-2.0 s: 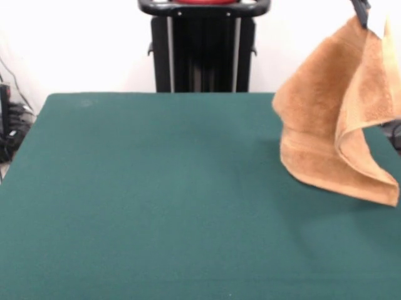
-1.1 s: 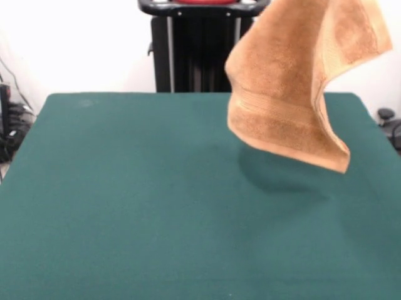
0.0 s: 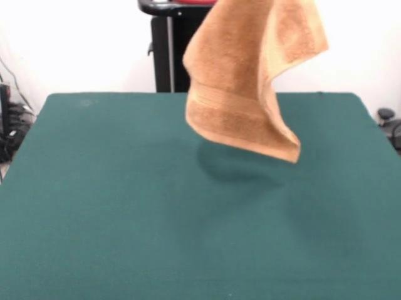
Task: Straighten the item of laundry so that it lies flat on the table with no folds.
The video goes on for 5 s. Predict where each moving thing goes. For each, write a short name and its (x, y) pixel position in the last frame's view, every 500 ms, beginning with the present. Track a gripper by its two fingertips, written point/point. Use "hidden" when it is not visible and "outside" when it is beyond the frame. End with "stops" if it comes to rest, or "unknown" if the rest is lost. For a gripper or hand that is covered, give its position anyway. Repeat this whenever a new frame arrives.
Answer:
orange towel: (248, 61) (202, 61) (159, 48) (111, 33) (75, 27) (36, 34) (13, 56) (5, 79) (2, 105) (0, 139) (0, 171)

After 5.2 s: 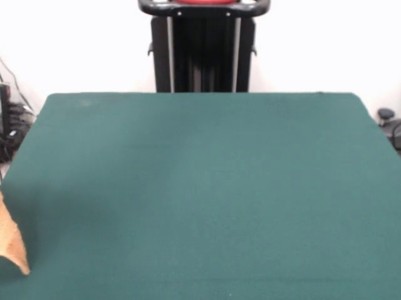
orange towel: (0, 182) (0, 189) (8, 185) (25, 185) (60, 193) (78, 200) (85, 204) (91, 202) (158, 219) (209, 219) (239, 203)
gripper: outside outside outside (50, 122)/(50, 122) (114, 143)/(114, 143) (146, 162)/(146, 162) (154, 164)/(154, 164) (169, 159)/(169, 159) (231, 152)/(231, 152) (295, 160)/(295, 160) (309, 154)/(308, 154)

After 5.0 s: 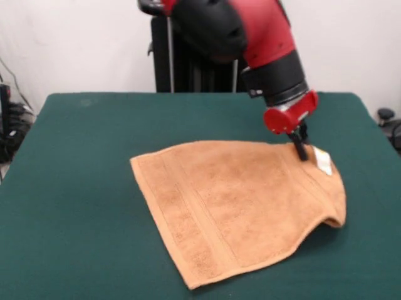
orange towel: (239, 203) (223, 196) (213, 193) (204, 191) (197, 190) (206, 191) (237, 191) (264, 186) (262, 183) (257, 184) (257, 184)
gripper: (310, 154)/(309, 154) (281, 143)/(280, 143) (254, 133)/(254, 133) (237, 128)/(237, 128) (239, 130)/(239, 130) (253, 133)/(253, 133) (296, 124)/(296, 124) (323, 123)/(323, 123) (315, 125)/(314, 125) (307, 127)/(307, 127) (307, 127)/(306, 129)

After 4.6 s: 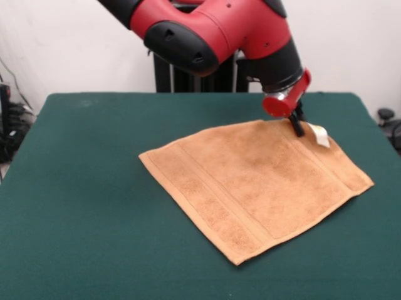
gripper: (307, 128)/(307, 128) (308, 126)/(305, 131) (306, 124)/(298, 138) (308, 109)/(299, 124) (304, 78)/(291, 94) (291, 78)/(278, 93) (285, 77)/(272, 92) (271, 73)/(261, 87) (264, 74)/(259, 84) (278, 79)/(278, 79) (271, 81)/(271, 81)

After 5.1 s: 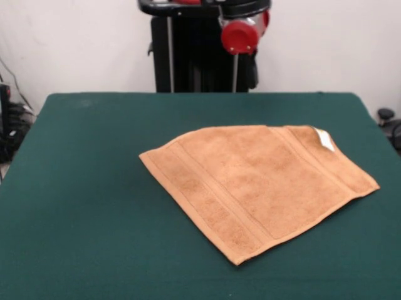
gripper: (255, 81)/(255, 81) (216, 73)/(216, 73) (204, 76)/(204, 76) (179, 95)/(179, 95) (171, 132)/(171, 132) (195, 146)/(195, 146) (208, 146)/(208, 146) (239, 171)/(239, 171) (223, 184)/(223, 184) (212, 188)/(212, 188) (188, 205)/(188, 205)

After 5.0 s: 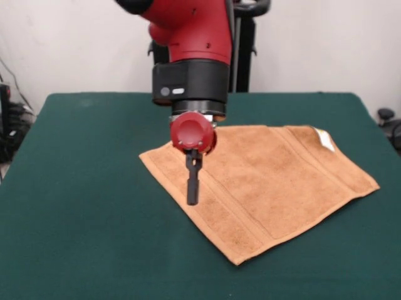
gripper: (195, 202)/(195, 202) (160, 214)/(160, 214) (135, 219)/(135, 219) (148, 215)/(148, 215) (174, 217)/(174, 217) (179, 219)/(179, 219) (203, 216)/(203, 216) (228, 219)/(228, 219) (235, 221)/(235, 221) (243, 222)/(243, 222) (255, 221)/(255, 221)

